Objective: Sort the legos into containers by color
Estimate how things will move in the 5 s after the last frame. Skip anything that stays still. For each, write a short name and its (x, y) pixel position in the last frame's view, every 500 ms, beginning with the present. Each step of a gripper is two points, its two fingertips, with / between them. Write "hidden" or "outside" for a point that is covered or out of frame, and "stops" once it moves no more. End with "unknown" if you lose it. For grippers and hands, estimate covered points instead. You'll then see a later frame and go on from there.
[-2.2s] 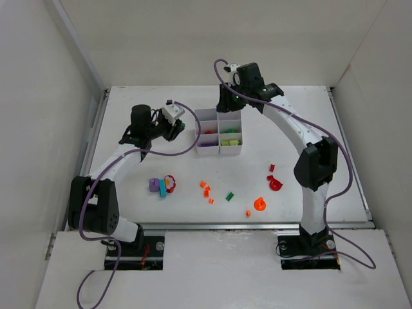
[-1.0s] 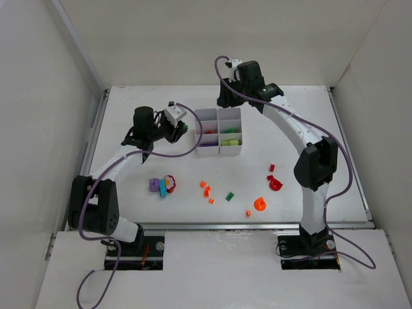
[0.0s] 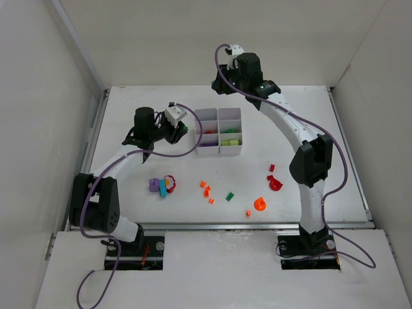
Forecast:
green lego brick: (185, 129) (183, 127) hidden hidden hidden (189, 132) (191, 123) hidden hidden (217, 122) (232, 121)
robot's left gripper: (182, 125)/(187, 130) (180, 125)/(185, 129) (172, 126)/(178, 129) (172, 126)/(177, 130) (179, 128)/(184, 132) (190, 129)/(192, 136) (192, 120)/(194, 127) (192, 114)/(195, 121) (191, 110)/(198, 125) (181, 116)/(195, 134) (173, 128)/(192, 139)
robot's right gripper: (212, 86)/(219, 85) (214, 92)/(220, 91) (209, 106)/(215, 104) (205, 118)/(211, 116) (198, 118)/(212, 115) (194, 111)/(202, 102) (190, 123)/(196, 116) (189, 120)/(193, 115) (192, 120)/(194, 118) (220, 119)/(225, 119) (230, 120)/(236, 120)

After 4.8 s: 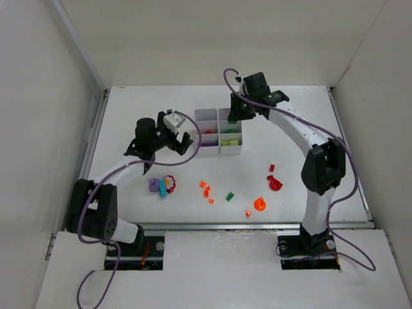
green lego brick: (232, 120) (233, 121) (234, 122) (235, 124) (233, 128) (232, 130) hidden hidden hidden (231, 131) (231, 131)
robot's left gripper: (177, 126)/(193, 140) (175, 131)/(194, 140) (176, 131)/(196, 140) (177, 131)/(197, 141) (177, 131)/(197, 140) (179, 132)/(198, 143) (195, 141)/(190, 163) (203, 173)/(192, 187) (206, 184)/(196, 192) (207, 189)/(206, 189) (209, 181)/(198, 190)
robot's right gripper: (229, 119)/(235, 118) (230, 120)/(237, 120) (232, 118)/(238, 118) (232, 120)/(239, 119) (228, 126)/(234, 125) (222, 126)/(235, 124) (229, 143)/(242, 137) (228, 147)/(240, 142) (232, 146)/(244, 140) (236, 146)/(247, 141) (237, 146)/(248, 141)

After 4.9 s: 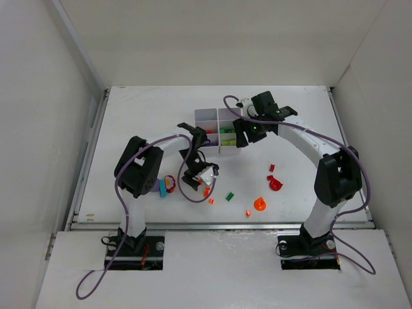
small orange lego brick: (201, 182) hidden hidden hidden hidden hidden hidden (212, 131) stops
robot's left gripper: (210, 182)/(199, 191) (208, 178)/(200, 185) (208, 179)/(205, 183) (207, 178)/(204, 182) (211, 150)/(210, 154) (208, 119)/(210, 123) (208, 121)/(210, 124) (205, 119)/(211, 127) (198, 115)/(206, 122) (148, 115)/(164, 120) (118, 130)/(140, 131)
robot's right gripper: (237, 146)/(248, 141) (237, 146)/(248, 141) (238, 145)/(249, 140) (239, 145)/(250, 139) (237, 136)/(248, 132) (238, 134)/(250, 130) (240, 134)/(252, 130) (241, 137)/(253, 133) (240, 135)/(254, 131) (225, 150)/(240, 145) (206, 173)/(222, 169)

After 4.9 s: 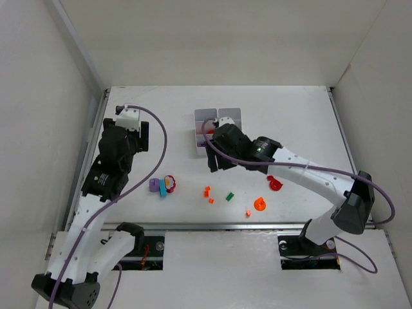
oblong orange lego brick: (206, 194) (206, 194) hidden hidden hidden hidden hidden hidden hidden hidden (212, 132)
robot's left gripper: (121, 129)/(141, 131) (121, 144)/(146, 144) (120, 148)/(146, 147) (120, 148)/(146, 148) (120, 148)/(146, 148) (120, 148)/(146, 148) (116, 149)/(142, 147) (111, 149)/(137, 146) stops
robot's right gripper: (209, 164)/(225, 159) (196, 187)/(210, 183) (195, 196)/(207, 193) (196, 198)/(210, 195) (202, 197)/(211, 195) (200, 191)/(202, 190) (199, 130)/(201, 129) (204, 130)/(207, 130) (197, 132)/(211, 129) (192, 154)/(207, 147) (199, 185)/(212, 179)

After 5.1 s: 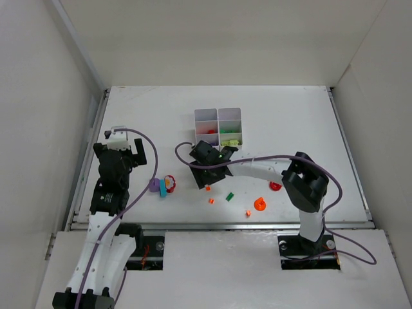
tiny orange lego brick: (207, 188) hidden hidden hidden hidden hidden hidden hidden (214, 129) stops
robot's left gripper: (112, 149)/(138, 146) (112, 148)/(138, 146) (113, 149)/(139, 146) (113, 149)/(139, 146) (113, 149)/(139, 146) (115, 149)/(141, 147) (115, 148)/(141, 146) (117, 147)/(142, 146) (119, 147)/(144, 146) (125, 149)/(150, 149) (127, 149)/(153, 150)
robot's right gripper: (200, 186)/(212, 181) (205, 192)/(212, 189) (202, 191)/(209, 188) (204, 190)/(205, 189) (194, 155)/(195, 154) (205, 133)/(207, 133) (207, 129)/(211, 128) (198, 131)/(211, 128) (210, 193)/(222, 188) (199, 192)/(211, 193) (208, 197)/(220, 199)

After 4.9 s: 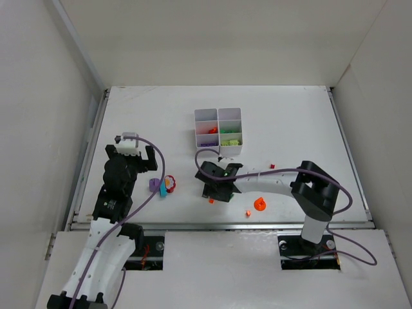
square orange lego brick: (211, 201) (211, 201) (211, 201) hidden hidden hidden hidden (213, 131) stops
robot's right gripper: (207, 196)/(219, 198) (208, 198)/(219, 200) (213, 200)/(213, 200) (189, 155)/(190, 155) (211, 117)/(212, 116) (201, 125)/(206, 124) (199, 129)/(212, 124) (246, 179)/(263, 179) (256, 202)/(270, 203) (257, 204)/(270, 204) (253, 201)/(264, 199)

